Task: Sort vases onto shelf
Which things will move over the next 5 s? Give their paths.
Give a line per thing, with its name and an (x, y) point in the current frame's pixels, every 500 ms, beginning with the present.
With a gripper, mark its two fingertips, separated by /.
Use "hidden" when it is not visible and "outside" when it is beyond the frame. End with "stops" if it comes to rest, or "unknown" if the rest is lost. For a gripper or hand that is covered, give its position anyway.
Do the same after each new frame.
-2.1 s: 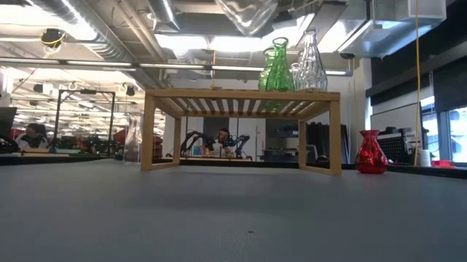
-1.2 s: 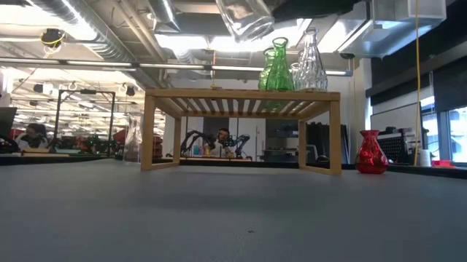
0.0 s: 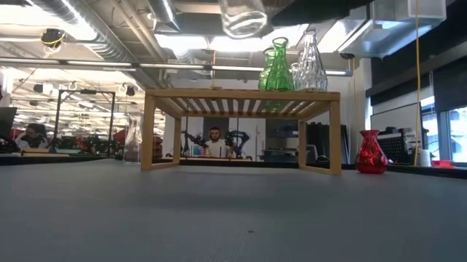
small clear glass vase: (242, 5) (236, 20) (228, 39) (229, 57) (242, 73) (246, 76) stops
robot's left gripper: outside outside (233, 18)/(237, 6) (239, 36)/(242, 26) (249, 53)/(252, 47) (252, 65)/(255, 59) (252, 68)/(256, 62) (253, 67)/(257, 60) (252, 68)/(257, 58) (249, 69)/(254, 60) (231, 62)/(237, 53)
robot's right gripper: (275, 20)/(275, 20) (272, 28)/(272, 28) (305, 25)/(305, 25) (329, 7)/(328, 7) (332, 13)/(331, 14) (332, 14)/(332, 14) (333, 17)/(333, 17) (333, 17)/(333, 17) (333, 17)/(333, 17) (335, 19)/(335, 20) (338, 18)/(337, 19)

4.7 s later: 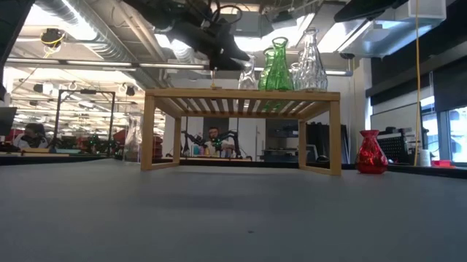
round textured clear vase: hidden hidden hidden hidden hidden hidden hidden hidden hidden (87, 64) (147, 65)
robot's left gripper: (244, 67)/(250, 58) (219, 52)/(225, 42) (181, 15)/outside outside outside outside outside outside outside (97, 40)/(87, 19) (152, 38)/(144, 22)
robot's right gripper: (336, 20)/(336, 20) (339, 19)/(339, 19) (335, 32)/(334, 33) outside outside outside outside outside outside (300, 40)/(300, 40) (227, 74)/(227, 74)

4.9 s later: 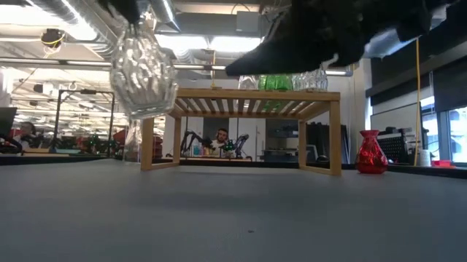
round textured clear vase: (142, 63) (165, 76) (177, 79) (190, 67) (210, 48) (230, 30) (233, 55) (246, 75) stops
robot's left gripper: (144, 40)/(136, 23) (162, 66)/(153, 55) (192, 51)/(188, 39) (202, 64)/(201, 56) (211, 36)/(211, 22) (235, 3)/outside (240, 33)/(244, 26) (252, 63)/(256, 58) (252, 64)/(257, 60) (251, 66)/(258, 60) (241, 44)/(248, 36)
robot's right gripper: (235, 68)/(235, 68) (215, 97)/(215, 97) (206, 122)/(206, 122) (206, 122)/(206, 121) (221, 85)/(222, 85) outside outside outside stops

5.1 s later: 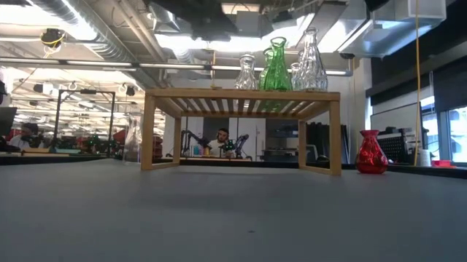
tall smooth clear vase: (133, 139) (133, 139) (133, 139) (133, 139) (133, 139) (133, 139) (133, 136) (133, 118) (140, 81) (171, 42) (210, 15)
robot's left gripper: (233, 39)/(240, 31) (178, 50)/(187, 47) (144, 90)/(155, 91) (135, 108)/(148, 108) (134, 113)/(146, 114) (134, 119)/(146, 120) (135, 119)/(146, 120) (131, 111)/(141, 112) (135, 60)/(144, 58) (164, 23)/(165, 11) outside
robot's right gripper: outside outside outside outside outside outside outside outside outside outside (301, 8)/(301, 9)

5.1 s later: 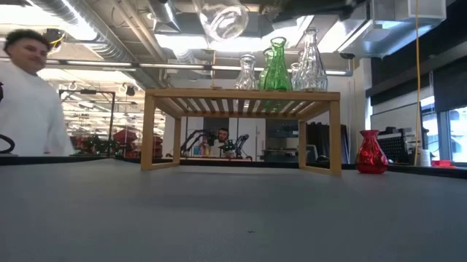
tall smooth clear vase: (218, 9) (236, 15) (240, 6) (241, 10) (244, 31) (246, 51) (247, 60) stops
robot's left gripper: outside outside outside outside outside (245, 22)/(249, 14) (250, 38)/(255, 31) (249, 39)/(255, 32) (249, 39)/(255, 32) (249, 39)/(256, 30) (241, 10)/outside
robot's right gripper: (290, 12)/(290, 12) outside/(272, 0) (268, 10)/(268, 10) (265, 10)/(265, 11) outside outside stops

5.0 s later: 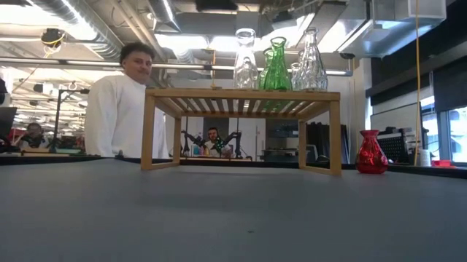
red cylindrical bottle vase: hidden hidden hidden hidden hidden hidden hidden hidden hidden (463, 96) (374, 78)
robot's left gripper: (241, 10)/outside outside outside outside outside outside outside outside outside outside outside
robot's right gripper: outside outside outside outside outside outside outside outside outside outside (419, 32)/(411, 42)

